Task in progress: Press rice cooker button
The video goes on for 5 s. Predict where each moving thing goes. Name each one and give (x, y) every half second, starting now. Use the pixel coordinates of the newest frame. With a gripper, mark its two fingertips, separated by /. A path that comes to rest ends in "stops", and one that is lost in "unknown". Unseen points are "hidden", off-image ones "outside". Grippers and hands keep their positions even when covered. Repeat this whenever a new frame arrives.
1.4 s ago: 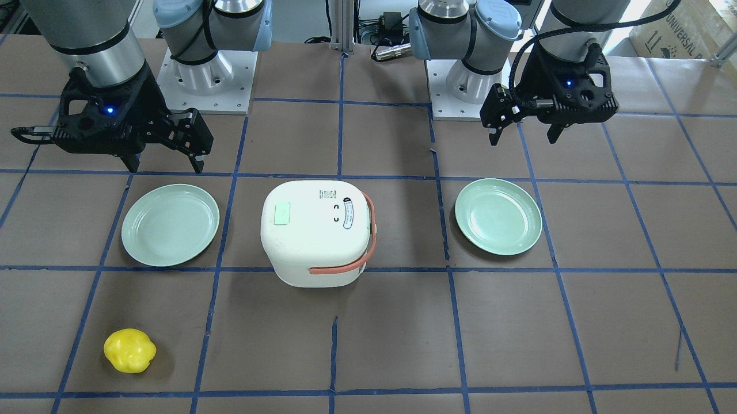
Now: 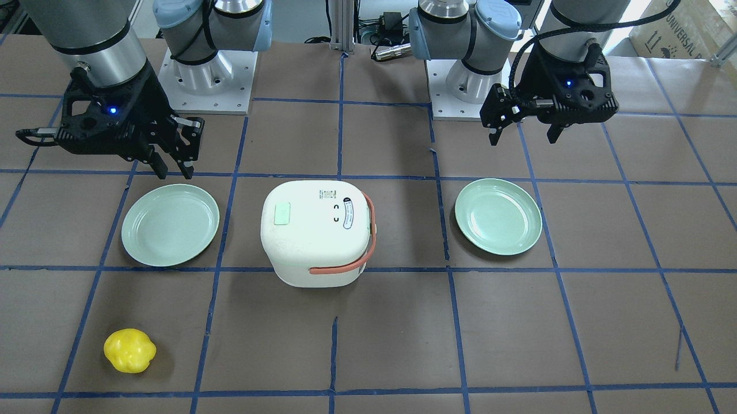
robot's right gripper: (194, 174)/(158, 175) (199, 173)/(199, 173) (247, 173)/(246, 173) (278, 188)/(278, 188) (286, 203)/(286, 204) (285, 207)/(285, 207) (285, 207)/(285, 208) (283, 211)/(283, 211) (284, 217)/(283, 217) stops

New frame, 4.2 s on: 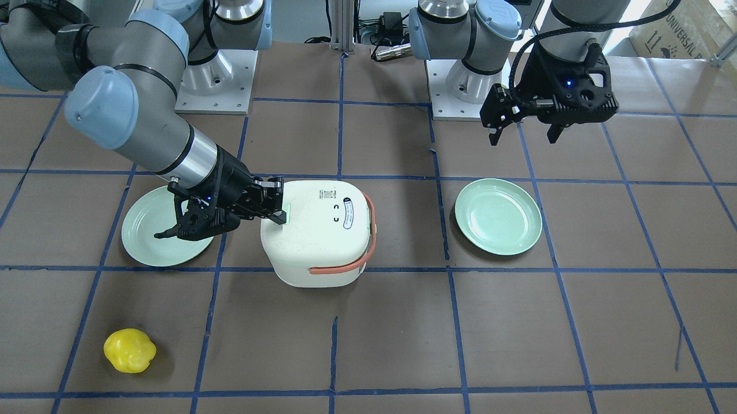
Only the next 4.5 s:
robot's right gripper: (283, 218)/(283, 218) (282, 218)/(282, 218) (282, 217)/(282, 217) (280, 210)/(275, 212) (266, 177)/(222, 189) (217, 158)/(153, 165) (198, 152)/(132, 155) (203, 156)/(142, 159) (204, 149)/(143, 151) (205, 148)/(144, 151)

